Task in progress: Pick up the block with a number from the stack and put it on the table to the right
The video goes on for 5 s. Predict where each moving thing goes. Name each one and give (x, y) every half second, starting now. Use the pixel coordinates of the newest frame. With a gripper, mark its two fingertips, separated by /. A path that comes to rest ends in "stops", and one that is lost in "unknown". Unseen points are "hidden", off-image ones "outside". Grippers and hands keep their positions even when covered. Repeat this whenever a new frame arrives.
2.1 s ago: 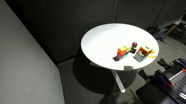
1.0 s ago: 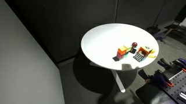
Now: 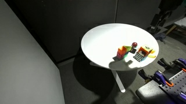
gripper: (161, 27)/(153, 32) (158, 30)/(150, 34) (156, 31)/(149, 35) (156, 31)/(149, 35) (156, 31)/(149, 35) (155, 34)/(149, 38) (154, 37)/(148, 41) (156, 41)/(149, 45) (155, 44)/(149, 48) (155, 46)/(148, 50) (155, 47)/(148, 51)

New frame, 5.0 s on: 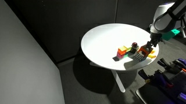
colorful block with number 6: (145, 51) (146, 50) (146, 49) (145, 47) (145, 45) (146, 40) (147, 38) (147, 37) (145, 38) (143, 40) (141, 41)
gripper: (155, 47)/(148, 51) (154, 48)/(149, 51) (152, 49)/(151, 50) (152, 48)/(152, 48) (151, 45)/(151, 45) (150, 39)/(150, 39) (151, 36)/(151, 36) (151, 36)/(150, 36) (148, 37)/(148, 37) (146, 39)/(146, 39) (143, 40)/(143, 40)

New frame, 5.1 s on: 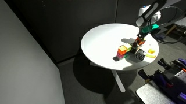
gripper: (143, 40)/(142, 40) (144, 40)/(140, 41) (144, 38)/(136, 40) (143, 36)/(135, 38) (145, 36)/(137, 39) (149, 37)/(141, 40) (152, 37)/(144, 40) (154, 35)/(146, 39) (154, 33)/(146, 37) (152, 31)/(144, 35) (151, 31)/(143, 34)

